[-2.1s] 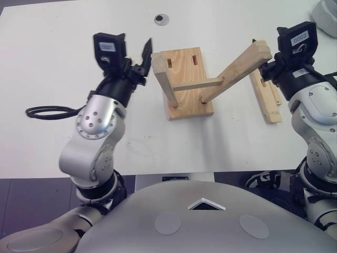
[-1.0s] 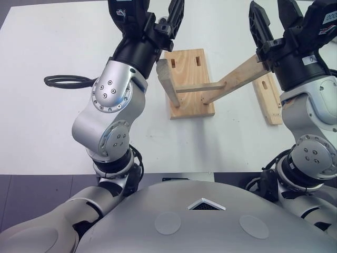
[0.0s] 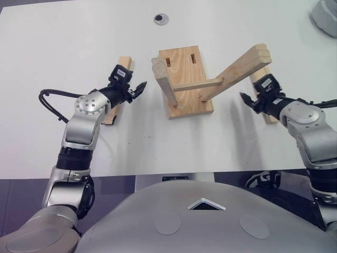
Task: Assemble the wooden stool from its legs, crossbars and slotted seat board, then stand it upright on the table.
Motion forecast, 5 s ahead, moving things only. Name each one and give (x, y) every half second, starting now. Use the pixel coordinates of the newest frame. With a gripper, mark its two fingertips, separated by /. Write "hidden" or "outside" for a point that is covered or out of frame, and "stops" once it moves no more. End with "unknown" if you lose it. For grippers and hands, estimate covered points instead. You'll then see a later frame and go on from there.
wooden seat board with two legs: (194, 81) (184, 82) (174, 85) (170, 83) (164, 79) (165, 73) (165, 65) (170, 69) (172, 70) (178, 66) (188, 65)
left gripper: (130, 73)/(147, 82) (140, 73)/(155, 84) (136, 74)/(148, 88) (142, 93)/(150, 108) (127, 68)/(138, 80) (119, 50)/(133, 64) (131, 58)/(144, 72) (143, 49)/(156, 61) (115, 44)/(130, 57) (142, 72)/(155, 82) (154, 64)/(166, 76)
right gripper: (240, 93)/(255, 83) (209, 109)/(218, 94) (217, 91)/(225, 77) (225, 78)/(233, 66) (226, 94)/(230, 79) (230, 81)/(237, 65) (220, 81)/(227, 65) (203, 111)/(205, 94) (216, 80)/(223, 63) (219, 91)/(224, 76) (216, 102)/(221, 88)

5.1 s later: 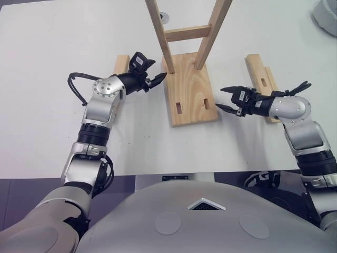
plain slotted wooden leg: (264, 89) (268, 91) (264, 89) (256, 89) (246, 89) stops
short wooden crossbar: (273, 86) (277, 89) (273, 87) (265, 89) (255, 93) (255, 94) (265, 92) (264, 92) (265, 90) (267, 86) hidden
left gripper: (156, 61)/(167, 73) (120, 0)/(152, 3) (121, 5)/(154, 7) (106, 26)/(131, 33) (109, 29)/(132, 34) (107, 31)/(131, 35) (108, 35)/(131, 40) (110, 40)/(133, 45) (112, 41)/(134, 46) (111, 41)/(133, 46) outside
right gripper: (215, 104)/(220, 90) (285, 63)/(303, 56) (279, 87)/(293, 81) (265, 95)/(278, 88) (253, 98)/(266, 91) (254, 99)/(267, 93) (266, 78)/(283, 71) (257, 96)/(275, 92) (260, 100)/(274, 98) (250, 80)/(262, 79) (212, 40)/(228, 40)

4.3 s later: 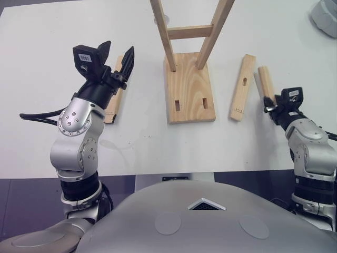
short wooden crossbar: (267, 86) hidden hidden hidden hidden (181, 1) (175, 1) (145, 8) (84, 35) (99, 65) (100, 69)
left gripper: (111, 41)/(133, 46) outside outside outside outside outside outside outside (76, 26)/(88, 25) (93, 58)/(102, 57) (94, 62)/(102, 60)
right gripper: (264, 96)/(275, 95) (227, 56)/(242, 55) (190, 16)/(208, 16) (171, 0)/(191, 0) (171, 0)/(192, 0) (170, 0)/(190, 0) (167, 6)/(185, 0) (170, 19)/(192, 0) (223, 17)/(257, 3) (226, 31)/(257, 17) (222, 35)/(252, 20)

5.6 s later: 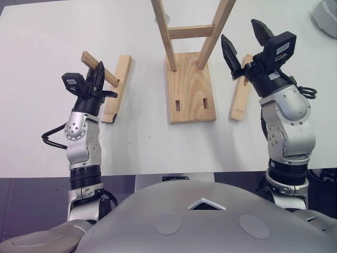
short wooden crossbar: (100, 69) (100, 69) (100, 69) (102, 69) (104, 70) (111, 72) (110, 71) (109, 71) (108, 71) (107, 71) (100, 71)
left gripper: (93, 63)/(102, 61) (93, 63)/(102, 61) (94, 63)/(102, 61) (96, 62)/(104, 60) (98, 64)/(107, 62) (106, 67)/(115, 65) (106, 65)/(115, 65) (104, 66)/(113, 65) (103, 66)/(112, 65) (101, 66)/(110, 64) (95, 67)/(104, 65)

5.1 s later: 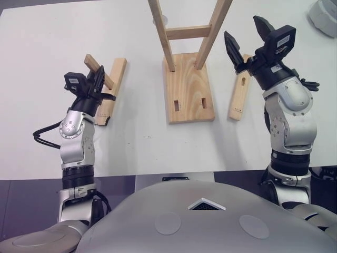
wooden leg with black-edged tip: (111, 91) (112, 91) (112, 91) (103, 67) (118, 46) (149, 27) (181, 9) (185, 4) (193, 7) (257, 38) (250, 66)
short wooden crossbar: (99, 72) (101, 71) (101, 71) (85, 49) hidden hidden hidden hidden hidden (222, 40) (214, 71)
left gripper: (93, 67)/(103, 65) (91, 74)/(108, 75) (98, 95)/(117, 99) (90, 82)/(108, 84) (104, 63)/(122, 68) (133, 39)/(152, 51) (161, 15)/(182, 33) (162, 13)/(182, 32) (159, 20)/(183, 46) (126, 64)/(154, 85) (135, 75)/(160, 94)
right gripper: (225, 31)/(254, 16) (223, 31)/(252, 16) (226, 34)/(255, 21) (234, 32)/(263, 21) outside outside outside outside outside (279, 0)/(293, 0) (262, 40)/(275, 41)

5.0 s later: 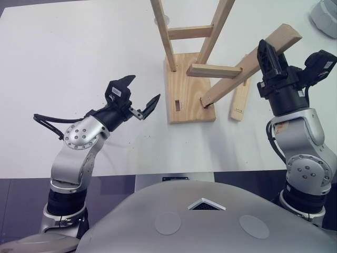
wooden seat board with two legs: (191, 64) (193, 62) (196, 62) (199, 63) (204, 59) (208, 57) stops
wooden leg with black-edged tip: (250, 66) (255, 64) (254, 67) (253, 71) (258, 66) (262, 65) stops
short wooden crossbar: (214, 71) (218, 70) (216, 77) (215, 83) (220, 77) stops
left gripper: (135, 75)/(160, 94) (142, 74)/(166, 94) (140, 70)/(165, 91) (137, 67)/(163, 87) (137, 65)/(163, 86) (136, 66)/(162, 85) (133, 66)/(160, 86) (130, 61)/(158, 80) (130, 60)/(158, 79) stops
right gripper: (262, 40)/(275, 41) (266, 38)/(281, 40) (261, 43)/(277, 43) (256, 50)/(273, 51) (263, 44)/(281, 44) (275, 34)/(300, 34) (305, 13)/(331, 15) (290, 39)/(316, 40) (259, 75)/(284, 74) (246, 96)/(272, 90) (244, 87)/(269, 80)

